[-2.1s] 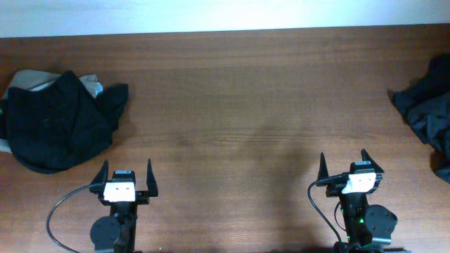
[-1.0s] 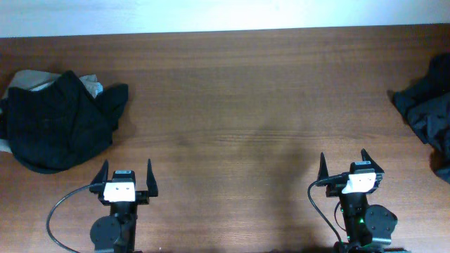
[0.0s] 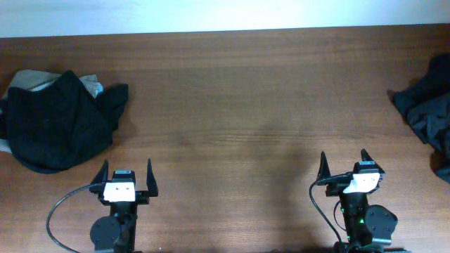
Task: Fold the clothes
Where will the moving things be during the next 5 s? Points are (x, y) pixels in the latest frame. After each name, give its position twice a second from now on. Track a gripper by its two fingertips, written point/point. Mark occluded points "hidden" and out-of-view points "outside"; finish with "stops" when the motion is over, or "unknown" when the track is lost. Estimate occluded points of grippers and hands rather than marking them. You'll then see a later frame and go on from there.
dark green Nike T-shirt: (430, 125) (430, 125) (430, 125) (430, 125) (430, 125) (430, 125) (371, 127) (342, 130) (337, 130) (306, 126) (272, 122)
robot's left gripper: (108, 162)/(148, 161) (103, 148)/(143, 146) (112, 140)/(149, 139) (115, 139)/(150, 138) (117, 138)/(151, 138) (118, 138)/(152, 138) (117, 137)/(153, 137) (121, 127)/(157, 129) (219, 127)/(242, 131) (239, 118)/(239, 118) (161, 124)/(190, 116)
robot's right gripper: (323, 153)/(361, 151) (334, 120)/(372, 123) (398, 108)/(426, 124) (415, 121)/(420, 125) (389, 86)/(399, 90) (414, 123)/(419, 127) (330, 68)/(330, 68) (301, 79)/(332, 78) (374, 102)/(402, 120) (373, 111)/(395, 126) (334, 124)/(361, 137)

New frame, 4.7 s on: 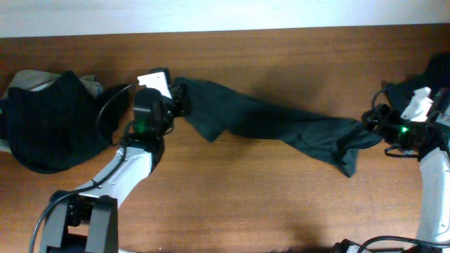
dark green Nike T-shirt: (274, 122) (270, 122) (267, 124) (263, 134) (263, 138) (266, 143) (267, 145) (268, 146) (269, 147) (270, 148) (273, 148)
robot's left gripper: (180, 87)/(186, 86) (174, 134)/(202, 126) (209, 126)/(209, 126) (189, 140)/(189, 140) (188, 142)/(188, 142) (181, 148)/(181, 148) (177, 149)/(177, 149) (177, 149)/(177, 149) (177, 149)/(177, 149) (177, 155)/(177, 155) (171, 157)/(175, 157)
robot's right gripper: (362, 115)/(386, 131) (334, 125)/(362, 137) (334, 125)/(362, 138) (334, 141)/(364, 155) (324, 150)/(343, 157) (375, 149)/(380, 153) (332, 157)/(347, 166) (334, 161)/(346, 168) (333, 163)/(344, 169) (338, 158)/(338, 158) (365, 116)/(365, 116)

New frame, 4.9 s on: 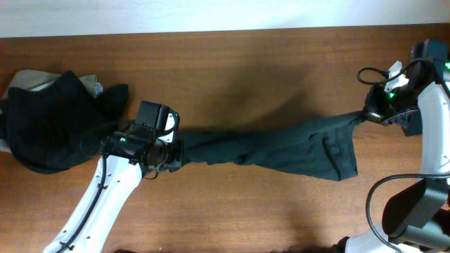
dark green Nike T-shirt: (274, 148) (264, 144) (255, 108) (255, 94) (236, 43) (249, 53) (277, 95) (283, 109) (283, 104) (259, 82) (251, 96)
robot's left gripper: (172, 155)/(175, 155) (182, 156)/(182, 156) (108, 58)/(108, 58) (105, 55)/(105, 55) outside (152, 54)/(152, 54) (195, 156)/(201, 156) (185, 149)/(212, 148) (201, 154)/(201, 154) (113, 54)/(113, 54) (64, 42)/(64, 42)
robot's right gripper: (364, 116)/(364, 116) (366, 117)/(366, 117) (433, 59)/(433, 59) outside outside (419, 62)/(419, 62) (430, 135)/(430, 135) (431, 134)/(431, 134) (421, 130)/(421, 130) outside outside

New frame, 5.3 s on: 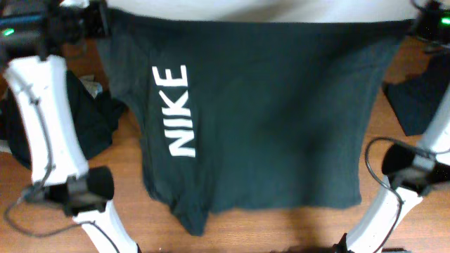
dark green Nike T-shirt: (252, 112) (240, 15) (258, 79) (262, 108) (260, 108) (262, 106) (262, 105) (262, 105) (261, 112) (260, 121) (259, 129)
robot's left gripper: (114, 10)/(114, 10) outside (165, 128)/(165, 128) (161, 176)/(161, 176) (163, 138)/(163, 138) (173, 120)/(173, 120) (173, 119)/(175, 119) (143, 146)/(173, 139) (158, 159)/(158, 159) (154, 191)/(154, 191) (132, 183)/(165, 177)
robot's right gripper: (409, 21)/(409, 21) (449, 0)/(449, 0) (399, 115)/(399, 115) (417, 155)/(417, 156) (410, 126)/(410, 126) (392, 105)/(392, 105) (382, 98)/(391, 102) (367, 127)/(394, 137) (365, 145)/(370, 147) (381, 170)/(381, 170) (371, 158)/(401, 173)

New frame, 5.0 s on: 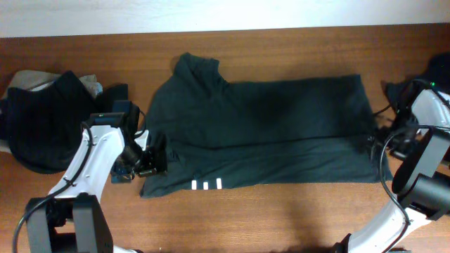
dark green Nike T-shirt: (259, 130) (259, 130) (259, 130) (259, 131) (259, 131) (259, 131) (259, 131) (259, 134) (259, 151) (260, 159) (261, 161)
robot's left gripper: (132, 181)/(165, 175) (146, 76)/(176, 75) (178, 69)/(193, 70) (196, 78)/(196, 78) (198, 83)/(198, 83) (197, 86)/(197, 86) (197, 86)/(197, 86) (189, 78)/(189, 78) (176, 123)/(176, 123) (180, 161)/(180, 161) (165, 179)/(177, 178)
robot's right gripper: (371, 155)/(403, 171) (372, 116)/(405, 132) (362, 114)/(395, 128) (376, 74)/(394, 81) (341, 68)/(364, 74) (342, 73)/(360, 77) (347, 75)/(362, 78) (363, 85)/(363, 85) (385, 114)/(385, 114) (388, 147)/(389, 147) (377, 156)/(398, 165)

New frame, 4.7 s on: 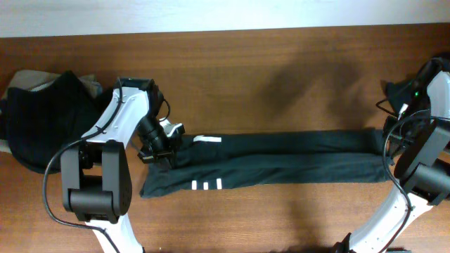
dark green Nike T-shirt: (260, 160) (261, 161) (262, 161) (259, 142) (254, 138) (248, 138) (243, 139) (233, 140) (229, 140) (216, 138) (213, 136)
robot's left gripper: (177, 173)/(177, 173) (164, 170)/(177, 169) (165, 156)/(179, 153) (166, 133)/(173, 131) (155, 108)/(170, 102) (149, 111)/(166, 103) (149, 115)/(166, 106) (148, 117)/(166, 108) (139, 141)/(168, 130) (169, 147)/(170, 147) (150, 105)/(150, 105)
robot's right gripper: (388, 159)/(388, 159) (380, 154)/(401, 165) (365, 155)/(384, 165) (370, 132)/(376, 135) (361, 110)/(380, 114) (362, 120)/(365, 120) (331, 124)/(331, 124) (262, 125)/(268, 124) (287, 106)/(304, 104) (299, 108)/(318, 107) (313, 108)/(333, 107)

